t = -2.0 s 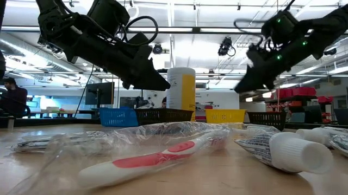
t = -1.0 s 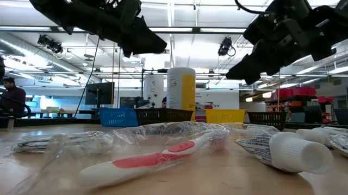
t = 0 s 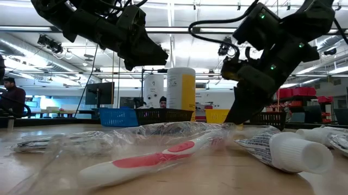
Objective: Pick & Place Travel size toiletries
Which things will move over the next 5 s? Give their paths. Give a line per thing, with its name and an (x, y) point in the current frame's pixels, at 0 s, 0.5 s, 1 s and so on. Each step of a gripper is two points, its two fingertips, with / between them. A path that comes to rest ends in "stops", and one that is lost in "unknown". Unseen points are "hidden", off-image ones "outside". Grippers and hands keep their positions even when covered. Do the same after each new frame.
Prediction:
wrapped blue and white toothbrush: (237, 132) (221, 108) (204, 85) (198, 77) (194, 72) (191, 65) (188, 67) (174, 82) (139, 85) (132, 85) (134, 84)
robot's left gripper: (166, 63)/(168, 57) (166, 63)/(168, 58) (166, 63)/(168, 58) (171, 47)/(174, 40) (166, 63)/(167, 58) (167, 61)/(167, 58) (167, 60)/(167, 59) (158, 78)/(158, 77) (127, 75)/(128, 76) (114, 85)/(116, 85) (123, 99)/(125, 100)
robot's right gripper: (226, 128)/(226, 128) (221, 136)/(222, 136) (203, 93)/(203, 94) (185, 54)/(185, 55) (189, 68)/(190, 69) (186, 59)/(186, 60) (186, 60)/(186, 62) (186, 63)/(187, 66) (187, 65)/(188, 68) stops

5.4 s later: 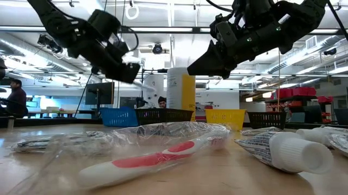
wrapped blue and white toothbrush: (136, 84) (135, 99) (127, 106) (127, 108) (129, 109) (130, 109) (130, 109) (130, 109) (130, 105) (123, 108) (122, 112)
robot's left gripper: (130, 82)/(131, 83) (125, 93)/(126, 93) (121, 104)/(123, 105) (118, 107)/(122, 108) (126, 103)/(132, 104) (132, 101)/(136, 101) (135, 108)/(139, 108) (133, 112)/(134, 112) (134, 105)/(135, 104) (125, 108)/(126, 108) (124, 108)/(130, 108)

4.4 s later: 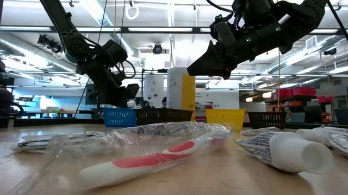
wrapped blue and white toothbrush: (123, 107) (121, 112) (123, 112) (124, 112) (127, 112) (129, 111) stops
robot's left gripper: (124, 108)/(126, 108) (123, 108)/(129, 108) (126, 108)/(133, 108) (128, 108)/(134, 108) (129, 108)/(134, 109) (129, 108)/(135, 108) (136, 87)/(141, 85) (152, 61)/(153, 53) (153, 54)/(152, 44) (154, 55)/(153, 47) (154, 55)/(153, 47)
robot's right gripper: (189, 70)/(190, 73) (189, 70)/(190, 73) (189, 70)/(190, 73) (189, 70)/(190, 73) (189, 70)/(190, 73) (189, 70)/(190, 73) (190, 71)/(191, 74) (193, 78)/(194, 80) (191, 74)/(192, 76) (194, 83)/(196, 84) (197, 86)/(197, 88)

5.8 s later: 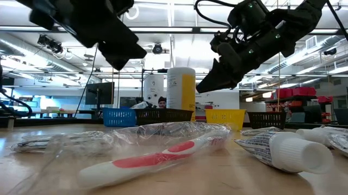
flat silver toiletry packet: (61, 142) (62, 142) (62, 142) (63, 142) (102, 106) (147, 86) (161, 92) (162, 97) (162, 102) (162, 106) (162, 108)
robot's left gripper: (143, 53)/(135, 40) (115, 107)/(101, 101) (93, 125)/(75, 123) (85, 150)/(66, 154) (112, 120)/(108, 121) (164, 77)/(165, 78) (167, 93)/(169, 93) (169, 97)/(170, 97) (168, 102)/(171, 102) stops
robot's right gripper: (198, 89)/(199, 91) (198, 89)/(199, 90) (198, 88)/(199, 90) (196, 86)/(197, 88) (198, 90)/(200, 91) (198, 89)/(199, 90) (198, 90)/(199, 92) (197, 91)/(199, 93) (198, 91)/(199, 93) (229, 93)/(223, 99) (341, 112)/(318, 117)

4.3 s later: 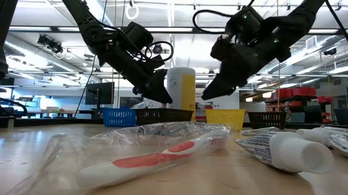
small white toothpaste tube: (324, 137) (324, 137) (324, 137) (321, 136) (293, 126) (252, 111) (226, 105) (224, 113) stops
robot's left gripper: (166, 103)/(172, 102) (166, 103)/(172, 102) (167, 103)/(172, 102) (168, 101)/(173, 100) (169, 100)/(174, 99) (169, 100)/(174, 98) (169, 100)/(174, 98) (169, 100)/(174, 98) (172, 95)/(177, 93) (176, 91)/(180, 89) (176, 91)/(181, 89)
robot's right gripper: (206, 93)/(204, 97) (295, 93)/(280, 103) (346, 122)/(323, 124) outside/(327, 145) (284, 99)/(275, 100) (224, 86)/(228, 85) (219, 110)/(222, 110) (215, 113)/(218, 114) (218, 114)/(221, 114) (218, 112)/(221, 112) (216, 110)/(220, 111)

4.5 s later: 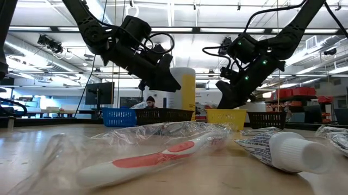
robot's left gripper: (176, 91)/(180, 89) (176, 91)/(181, 89) (176, 91)/(181, 89) (176, 91)/(181, 89) (176, 91)/(181, 89) (176, 91)/(181, 89) (176, 91)/(181, 88) (179, 82)/(176, 76) (168, 108)/(163, 109) (156, 119)/(153, 119) (155, 127)/(152, 128)
robot's right gripper: (218, 112)/(221, 112) (216, 110)/(220, 111) (218, 112)/(222, 113) (216, 112)/(225, 114) (212, 107)/(220, 108) (200, 94)/(202, 99) (215, 100)/(215, 105) (213, 100)/(214, 105) stops

